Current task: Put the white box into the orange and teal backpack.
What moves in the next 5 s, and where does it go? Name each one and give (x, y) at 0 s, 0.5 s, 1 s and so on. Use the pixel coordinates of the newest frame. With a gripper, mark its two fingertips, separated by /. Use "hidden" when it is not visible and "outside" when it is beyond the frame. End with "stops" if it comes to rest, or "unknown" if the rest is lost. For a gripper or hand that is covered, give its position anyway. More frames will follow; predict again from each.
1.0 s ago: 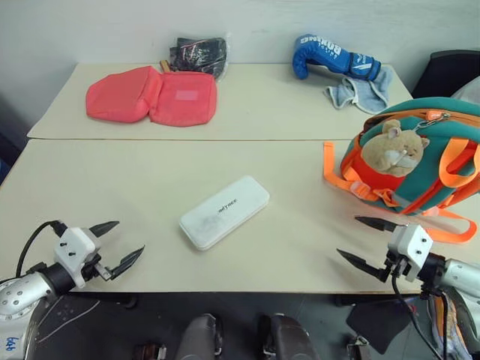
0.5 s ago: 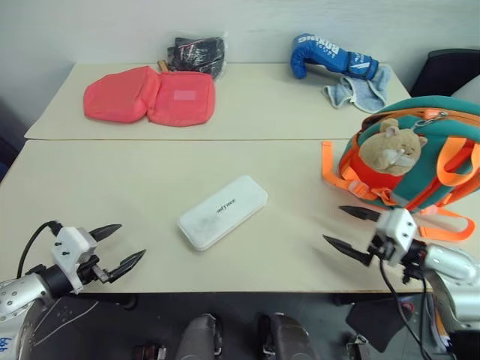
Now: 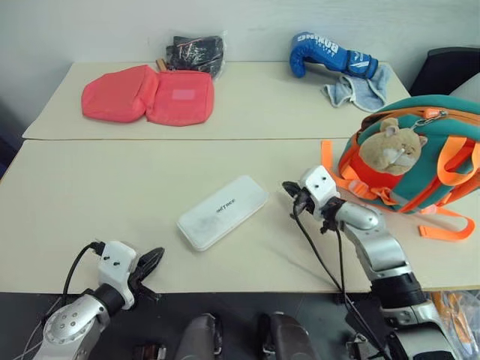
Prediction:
white rectangular box: (223, 212) (221, 211) (228, 223) (248, 232) (253, 232) (254, 232) (254, 229) (251, 224) (245, 215) (235, 203) (186, 156)
orange and teal backpack: (415, 155) (415, 155) (415, 155) (415, 155) (415, 155) (415, 155) (415, 155) (415, 155) (415, 155) (418, 150) (375, 152)
tan plush hamster keychain: (391, 149) (391, 149) (391, 149) (391, 149) (391, 149) (391, 149) (391, 149) (391, 149) (391, 149) (393, 143) (324, 127)
left gripper: (162, 247)/(164, 250) (175, 224)/(178, 227) (179, 220)/(180, 224) (190, 225)/(194, 230) (182, 231)/(191, 232) (196, 232)/(206, 224) (226, 231)/(235, 223) (231, 229)/(239, 228) (225, 218)/(229, 226) (217, 206)/(222, 217) (175, 163)/(183, 170)
right gripper: (283, 182)/(282, 184) (259, 182)/(257, 184) (275, 212)/(274, 215) (302, 228)/(302, 231) (318, 233)/(317, 236) (313, 231)/(312, 234) (302, 227)/(301, 231) (343, 228)/(333, 234) (450, 237)/(414, 248) (433, 183)/(391, 195) (332, 156)/(297, 171)

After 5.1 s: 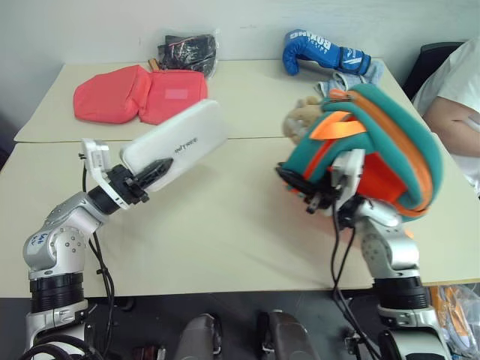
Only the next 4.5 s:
white rectangular box: (174, 146) (181, 147) (200, 156) (223, 158) hidden hidden hidden hidden hidden hidden
orange and teal backpack: (365, 153) (327, 162) (315, 171) (312, 173) (310, 173) (314, 173) (312, 171) (310, 169) (312, 170) (314, 169)
tan plush hamster keychain: (307, 123) (269, 150) (259, 181) (251, 184) (248, 183) (257, 179) (255, 173) (237, 157) (227, 176) (223, 185)
left gripper: (165, 152)/(173, 159) (169, 155)/(176, 163) (183, 163)/(189, 175) (216, 153)/(218, 172) (250, 133)/(245, 165) (209, 151)/(210, 190) (245, 149)/(252, 192) (224, 144)/(232, 162) (212, 169)/(220, 183) (209, 181)/(217, 193)
right gripper: (309, 153)/(275, 168) (282, 176)/(261, 195) (284, 198)/(273, 218) (284, 203)/(275, 223) (283, 204)/(273, 224) (286, 199)/(277, 218) (286, 195)/(276, 213) (287, 194)/(277, 212) (297, 192)/(287, 209) (301, 191)/(290, 209)

